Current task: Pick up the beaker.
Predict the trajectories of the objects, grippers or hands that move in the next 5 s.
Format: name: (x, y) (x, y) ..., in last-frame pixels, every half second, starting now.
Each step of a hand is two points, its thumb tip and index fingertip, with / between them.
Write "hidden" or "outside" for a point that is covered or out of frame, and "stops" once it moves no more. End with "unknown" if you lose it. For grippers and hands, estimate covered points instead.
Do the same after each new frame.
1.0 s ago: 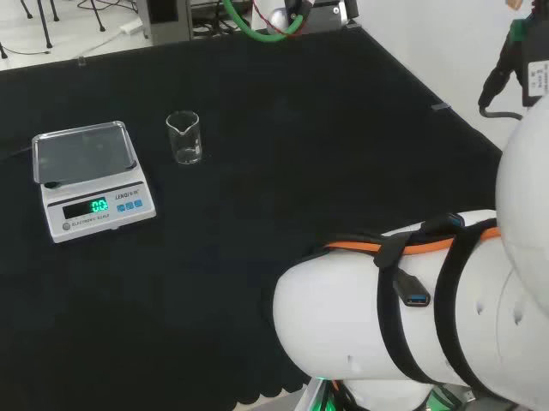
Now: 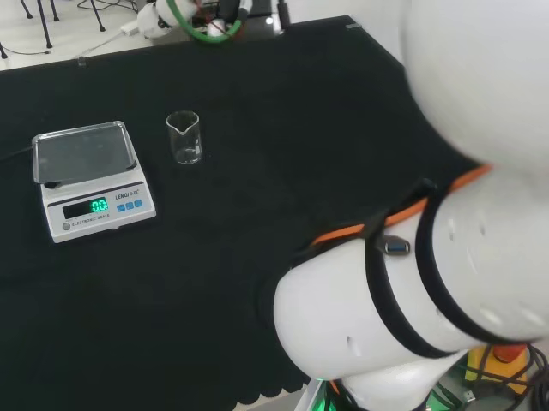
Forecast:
robot hand: (146, 32)/(215, 31) (145, 48)/(201, 45) (144, 63)/(190, 58) (150, 86)/(192, 77) (150, 106)/(192, 94) (142, 115)/(185, 103) (141, 128)/(182, 117) (153, 146)/(188, 130) (168, 155)/(196, 137) (171, 152)/(198, 136) (163, 135)/(192, 121)

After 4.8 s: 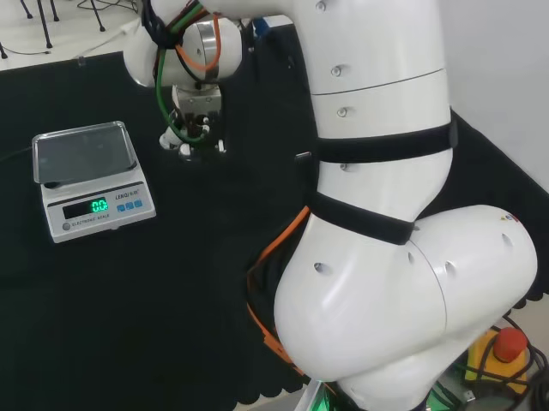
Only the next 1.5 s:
clear glass beaker: (187, 140) (177, 115) (146, 98) (115, 80)
robot hand: (167, 144)/(196, 131) (156, 121)/(186, 107) (124, 104)/(154, 90) (93, 86)/(123, 73)

